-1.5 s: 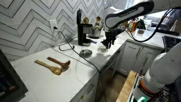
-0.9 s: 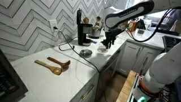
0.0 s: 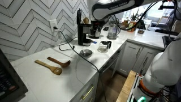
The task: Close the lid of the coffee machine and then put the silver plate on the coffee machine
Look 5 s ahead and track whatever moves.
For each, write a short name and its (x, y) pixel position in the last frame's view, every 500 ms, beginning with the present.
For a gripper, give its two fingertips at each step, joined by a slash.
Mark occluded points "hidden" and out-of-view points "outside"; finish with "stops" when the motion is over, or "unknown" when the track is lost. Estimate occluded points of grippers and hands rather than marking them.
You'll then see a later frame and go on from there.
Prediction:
gripper: (99, 32)/(95, 37) (99, 32)/(95, 37) (93, 24)/(89, 30) (87, 22)/(83, 28) (88, 22)/(84, 28) (87, 19)/(82, 25) (82, 16)/(77, 21) (81, 13)/(75, 17) (82, 13)/(74, 16) (84, 14)/(77, 16) (88, 14)/(80, 17)

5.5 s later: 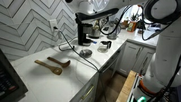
black coffee machine lid: (79, 17) (81, 18) (84, 20) (85, 22) (85, 23) (85, 25) stops
gripper: (89, 14)/(81, 17) (89, 13)/(81, 14) (91, 14)/(84, 15) (95, 18)/(87, 18) (95, 22)/(87, 22) (91, 27)/(83, 27) (93, 29)/(85, 30) (94, 38)/(86, 38) (93, 45)/(86, 44) (96, 49)/(90, 48) (96, 50)/(90, 50)

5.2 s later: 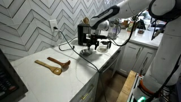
silver plate: (86, 53) (86, 53) (86, 53) (86, 53) (86, 53) (86, 53) (85, 53) (85, 53) (83, 53) (82, 53) (80, 52)
gripper: (95, 50)/(89, 50) (93, 50)/(87, 51) (93, 50)/(87, 51) (91, 51)/(87, 51) (91, 50)/(87, 51) (89, 51)/(87, 52) (88, 51)/(87, 52) (88, 51)/(87, 52) (87, 51)/(86, 52) (86, 51)/(85, 51) (85, 50)/(84, 50)

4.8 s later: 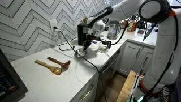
silver plate: (81, 53) (80, 50) (79, 47) (79, 43) (79, 38) (80, 32) (80, 29) (80, 23) (83, 14) (87, 15) (88, 18)
gripper: (85, 50)/(85, 50) (84, 49)/(84, 49) (84, 46)/(84, 46) (84, 40)/(84, 40) (87, 35)/(87, 35) (87, 30)/(87, 30) (87, 26)/(86, 26) (86, 21)/(85, 21) (89, 14)/(89, 14) (92, 16)/(92, 16) (94, 18)/(93, 18)

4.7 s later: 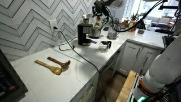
silver plate: (87, 17) (88, 18) (88, 20) (88, 21) (87, 23) stops
gripper: (93, 17)/(93, 17) (94, 19)/(94, 19) (94, 22)/(93, 21) (94, 23)/(94, 23) (93, 24)/(93, 23) (92, 24)/(92, 24) (92, 24)/(92, 24) (93, 25)/(91, 23) (95, 24)/(91, 19) (102, 20)/(95, 17) (102, 14)/(94, 13)

